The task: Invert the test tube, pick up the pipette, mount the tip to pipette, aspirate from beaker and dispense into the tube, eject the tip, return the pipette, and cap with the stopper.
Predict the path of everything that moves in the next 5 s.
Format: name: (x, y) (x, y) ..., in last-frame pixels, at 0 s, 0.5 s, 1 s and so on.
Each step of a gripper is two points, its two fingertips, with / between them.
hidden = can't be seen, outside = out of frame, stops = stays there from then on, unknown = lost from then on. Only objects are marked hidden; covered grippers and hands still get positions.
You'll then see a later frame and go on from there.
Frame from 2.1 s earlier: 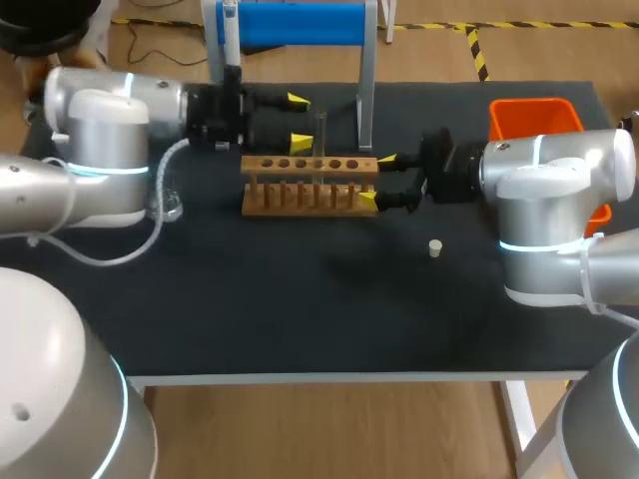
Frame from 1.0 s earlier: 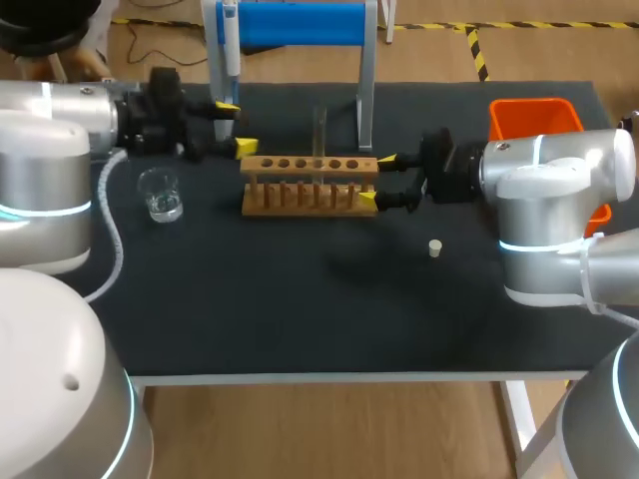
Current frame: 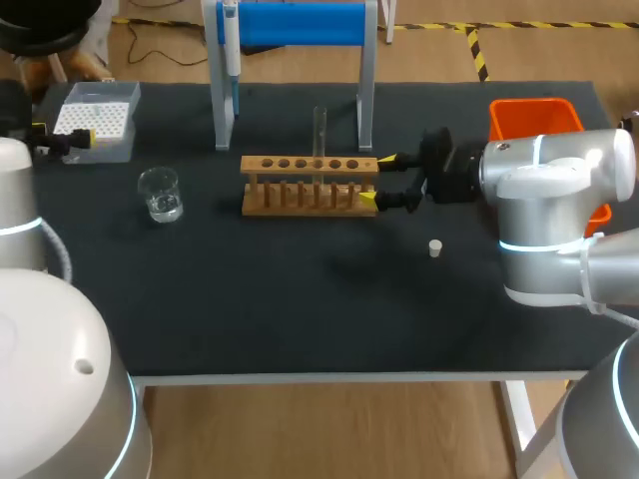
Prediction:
robot's left gripper: (47, 128)/(90, 133) (51, 125)/(100, 129) (38, 120)/(87, 125) (49, 107)/(97, 110) (58, 105)/(103, 106) (65, 104)/(108, 105) (80, 104)/(102, 105) (84, 103)/(104, 103) (87, 103)/(104, 104) (88, 104)/(101, 103) (89, 105)/(99, 105)

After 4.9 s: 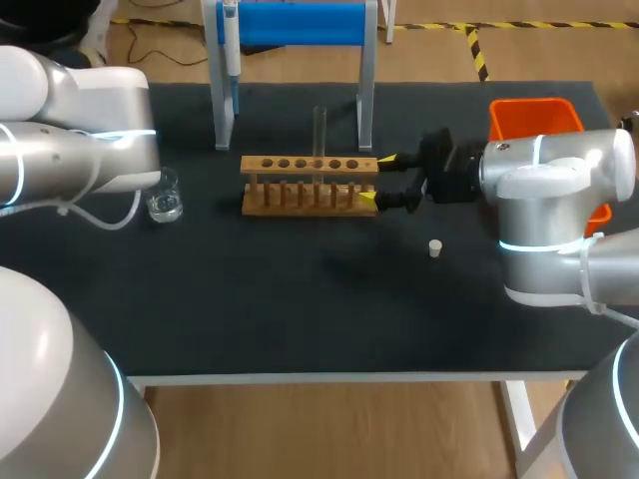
translucent blue pipette tip: hidden hidden hidden hidden hidden hidden hidden (113, 102) (147, 109) (204, 121) (260, 132)
robot's left gripper: (89, 105)/(99, 104) (89, 105)/(98, 105) (93, 106)/(97, 105) (92, 102)/(95, 102) (88, 90)/(92, 90) (85, 77)/(89, 78) (123, 82)/(127, 83) (114, 85)/(117, 86) (158, 83)/(160, 85) (255, 114)/(256, 117) (278, 117)/(279, 120)

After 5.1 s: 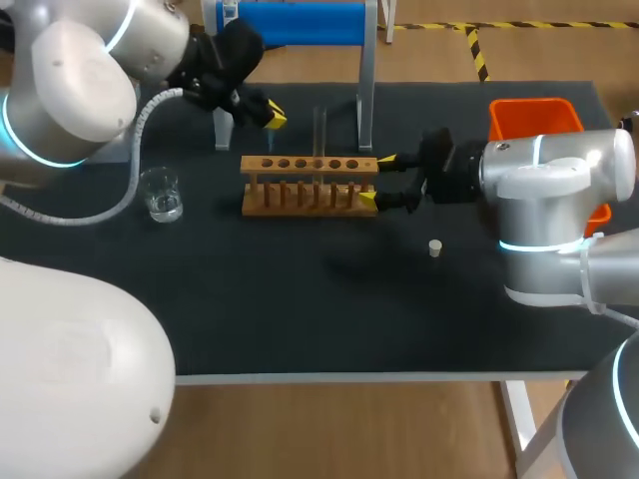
translucent blue pipette tip: (272, 135) (273, 133) (274, 133) (274, 133) (284, 138) (312, 150) (316, 158) stops
robot's left gripper: (282, 117)/(283, 120) (284, 116)/(285, 118) (284, 116)/(285, 119) (284, 116)/(285, 119) (292, 119)/(293, 122) (322, 132)/(324, 135) (327, 139)/(328, 142) stops
robot's right gripper: (358, 197)/(373, 168) (358, 197)/(373, 168) (361, 189)/(373, 159) (370, 213)/(371, 167) (360, 212)/(361, 167) (360, 212)/(361, 167) (359, 212)/(360, 166) (345, 188)/(342, 148) (329, 181)/(324, 142) (312, 180)/(306, 141) (305, 173)/(302, 151)

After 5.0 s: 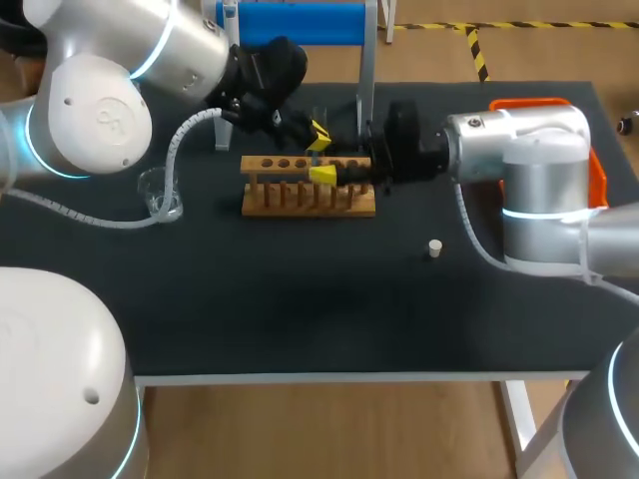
translucent blue pipette tip: (316, 158) (316, 159) (326, 161) (371, 168) (416, 174) (455, 179) (462, 179) stops
robot's left gripper: (327, 140)/(328, 143) (327, 141)/(329, 144) (325, 136)/(329, 146) (320, 123)/(335, 160) (320, 123)/(335, 161) (320, 123)/(335, 161) (320, 123)/(335, 161) (320, 122)/(335, 160) (205, 101)/(236, 127) (157, 81)/(202, 98) (167, 61)/(215, 76)
robot's right gripper: (305, 173)/(302, 151) (305, 161)/(305, 159) (308, 162)/(307, 159) (348, 160)/(348, 158) (410, 168)/(409, 165) (443, 183)/(442, 180) (449, 182)/(449, 179) stops

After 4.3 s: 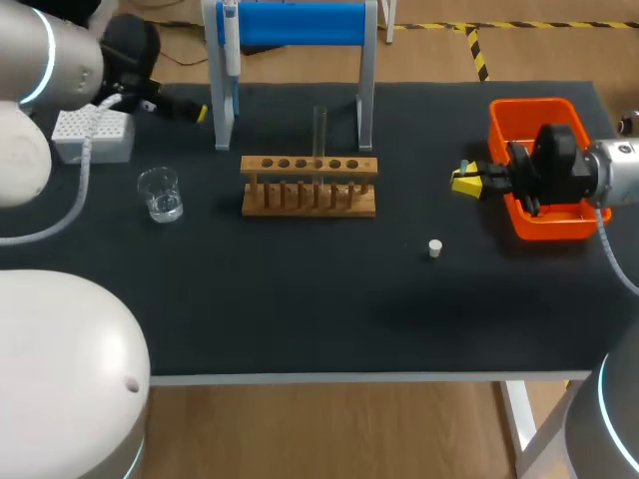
robot's left gripper: (162, 88)/(202, 109) (159, 68)/(207, 84) (180, 55)/(228, 70) (198, 41)/(247, 55) (202, 36)/(251, 46) (204, 27)/(252, 33) (211, 21)/(252, 25) (218, 25)/(247, 27) stops

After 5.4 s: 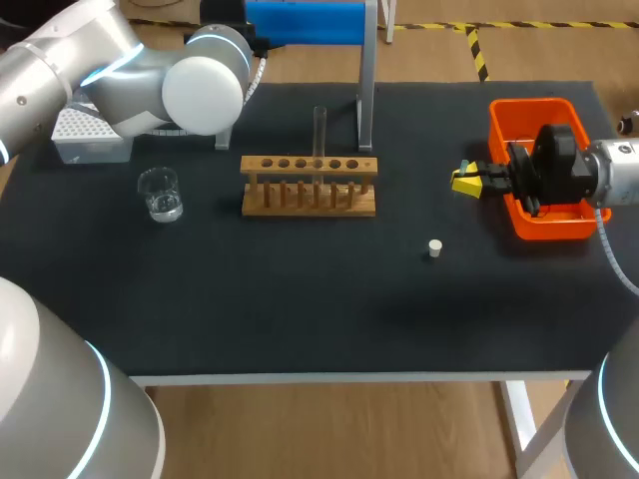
white and blue pipette: hidden hidden hidden hidden (213, 35) (210, 36) (222, 47) (233, 69) (237, 80) (243, 81) (268, 83)
robot's left gripper: (222, 24)/(243, 25) (226, 24)/(239, 25) (223, 1)/(236, 2) outside (216, 7)/(229, 10) (208, 6)/(221, 10) (225, 16)/(237, 22) (242, 43)/(253, 51) (243, 55)/(252, 63) (258, 53)/(263, 62) (281, 57)/(282, 67)

